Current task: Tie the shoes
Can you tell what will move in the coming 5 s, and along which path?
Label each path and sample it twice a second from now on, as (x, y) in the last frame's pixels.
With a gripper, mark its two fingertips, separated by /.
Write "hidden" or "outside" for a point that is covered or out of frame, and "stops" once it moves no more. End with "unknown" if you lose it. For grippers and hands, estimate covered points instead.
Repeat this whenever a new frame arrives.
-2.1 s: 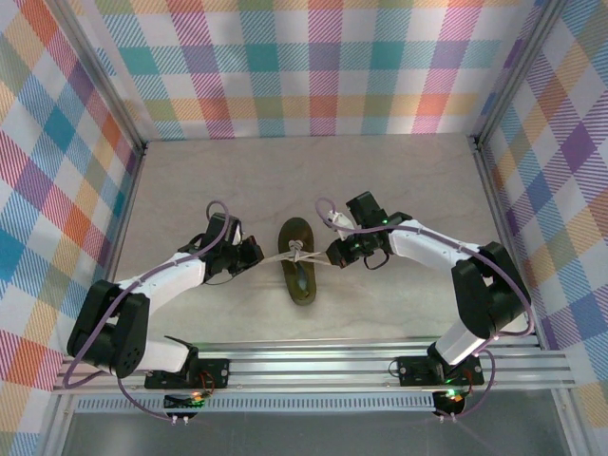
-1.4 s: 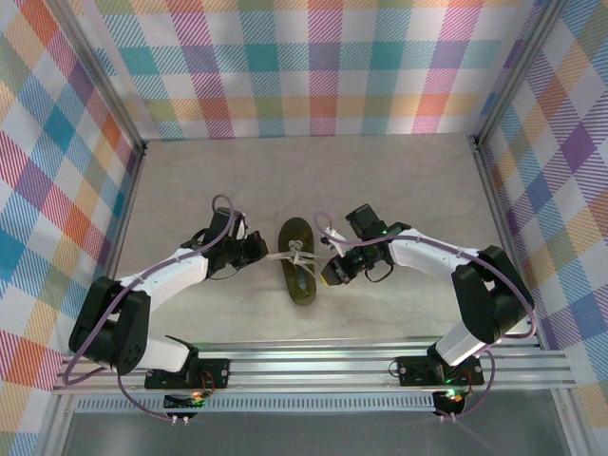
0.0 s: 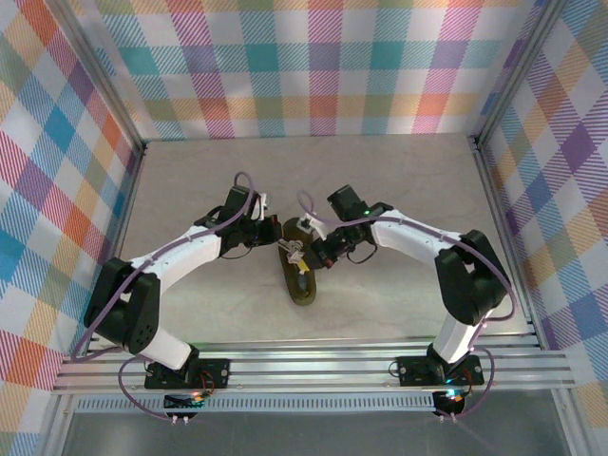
robot's left gripper: (281, 233)/(281, 233) (281, 234)/(282, 234) (283, 235)/(284, 235) (285, 234)/(285, 234) (280, 244)/(281, 244) (279, 249)/(279, 249) (278, 248)/(279, 247) (277, 250)/(278, 250) (278, 246)/(279, 246) (283, 248)/(284, 248) (282, 241)/(282, 241)
robot's right gripper: (300, 267)/(300, 267) (316, 266)/(322, 260) (332, 265)/(341, 253) (333, 253)/(333, 253) (311, 205)/(311, 205) (281, 223)/(289, 212) (311, 255)/(318, 243) (310, 260)/(313, 256) (319, 253)/(319, 253) (323, 234)/(326, 230) (307, 253)/(318, 243)

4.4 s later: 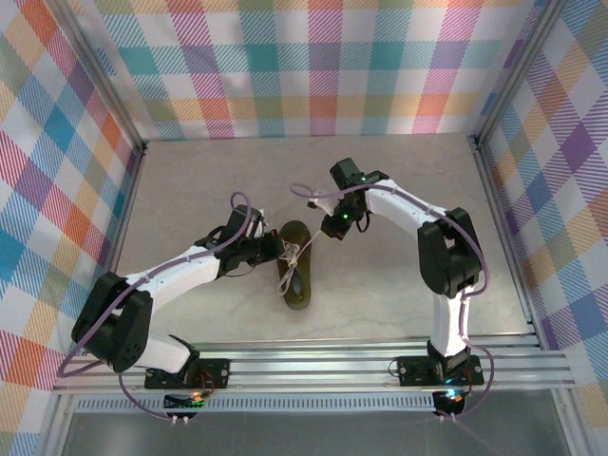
robot's left gripper: (283, 248)/(283, 248) (281, 244)/(282, 243) (283, 244)/(283, 244) (281, 246)/(282, 246) (281, 246)/(282, 245) (278, 247)/(279, 247) (276, 259)/(277, 258) (275, 256)/(275, 255) (273, 255)/(274, 255) stops
robot's right gripper: (325, 233)/(325, 233) (316, 244)/(326, 235) (283, 285)/(300, 278) (279, 283)/(295, 278) (296, 280)/(296, 280) (318, 264)/(318, 264) (310, 286)/(321, 278) (300, 293)/(313, 281) (305, 286)/(320, 272) (304, 290)/(321, 275) (306, 281)/(311, 277)

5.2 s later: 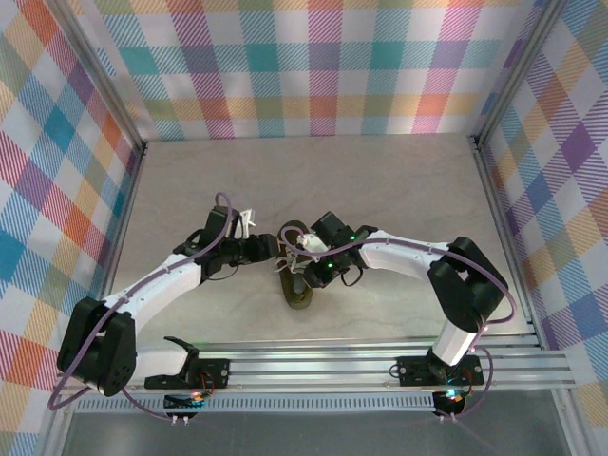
robot's left gripper: (263, 249)/(277, 246) (271, 246)/(283, 255) (275, 265)/(285, 279) (280, 266)/(285, 275) (280, 270)/(280, 271) (265, 274)/(265, 275) (253, 277)/(254, 278) (245, 273)/(245, 273) (244, 279)/(244, 280) (229, 258)/(245, 269) (237, 257)/(252, 262)
robot's right gripper: (308, 280)/(311, 278) (312, 277)/(315, 276) (309, 278)/(312, 276) (311, 277)/(313, 275) (317, 269)/(317, 269) (323, 255)/(323, 255) (326, 248)/(326, 248) (327, 245)/(327, 245) (326, 247)/(326, 247) (330, 249)/(343, 243) (301, 278)/(313, 267)

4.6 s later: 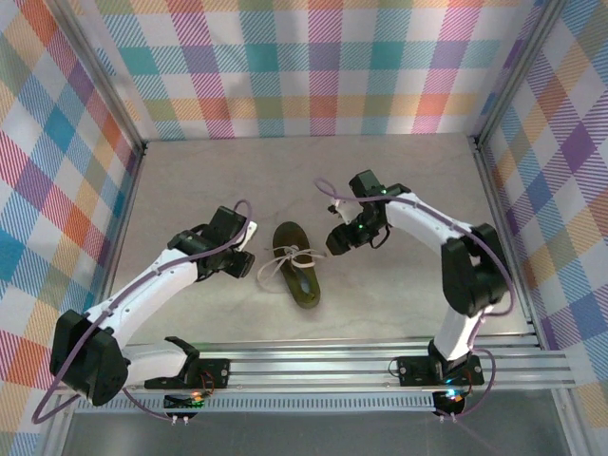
white shoelace: (289, 260) (289, 260) (289, 260) (288, 261) (288, 262) (291, 261) (295, 260) (298, 259) stops
robot's left gripper: (228, 253)/(245, 262) (237, 260)/(252, 264) (236, 268)/(251, 272) (235, 269)/(251, 272) (227, 264)/(243, 266) (230, 266)/(246, 267) (232, 269)/(248, 270) (243, 260)/(260, 259) (264, 271)/(273, 269) (274, 276)/(283, 277) (280, 278)/(288, 280)
robot's right gripper: (330, 251)/(343, 245) (298, 281)/(310, 270) (293, 274)/(306, 261) (273, 280)/(285, 272) (265, 254)/(279, 248) (277, 250)/(291, 240) (295, 244)/(306, 234) (314, 240)/(320, 238) (302, 236)/(315, 231) (299, 242)/(311, 238) (304, 238)/(305, 238)

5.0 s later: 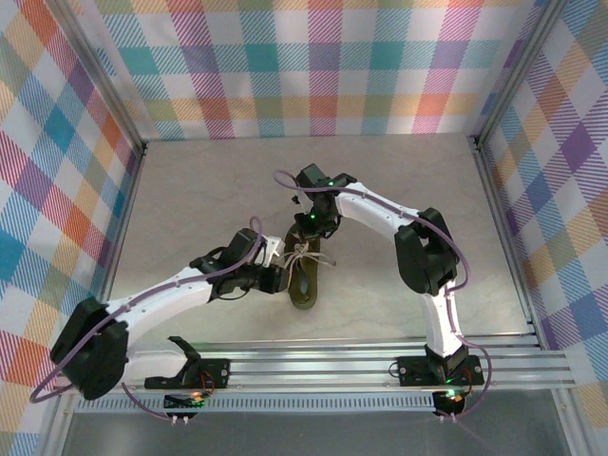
robot's left gripper: (280, 278)/(288, 280) (286, 277)/(294, 280) (286, 278)/(286, 278) (282, 277)/(284, 278) (282, 277)/(283, 277) (274, 282)/(274, 282) (271, 285)/(272, 285) (262, 285)/(272, 287) (251, 270)/(265, 267) (251, 254)/(268, 264) (258, 258)/(267, 279)
robot's right gripper: (304, 238)/(305, 238) (308, 234)/(308, 234) (317, 241)/(317, 241) (322, 245)/(322, 245) (318, 248)/(318, 248) (319, 245)/(319, 245) (326, 244)/(326, 244) (325, 254)/(343, 253) (322, 292)/(339, 281) (323, 291)/(330, 286) (328, 278)/(328, 278)

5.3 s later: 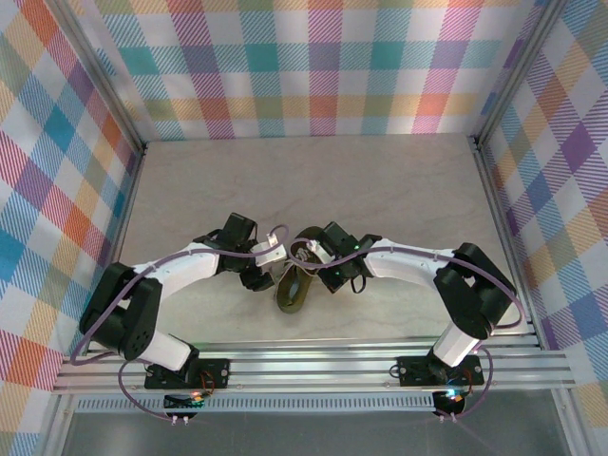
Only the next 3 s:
robot's left gripper: (263, 258)/(271, 280) (275, 269)/(277, 276) (268, 259)/(268, 260) (261, 255)/(261, 256) (219, 203)/(248, 222) (178, 232)/(212, 227) (190, 233)/(221, 229)
robot's right gripper: (328, 276)/(328, 276) (330, 274)/(330, 274) (338, 268)/(338, 268) (338, 272)/(341, 270) (352, 236)/(382, 223) (393, 236)/(426, 233) (395, 227)/(426, 224)

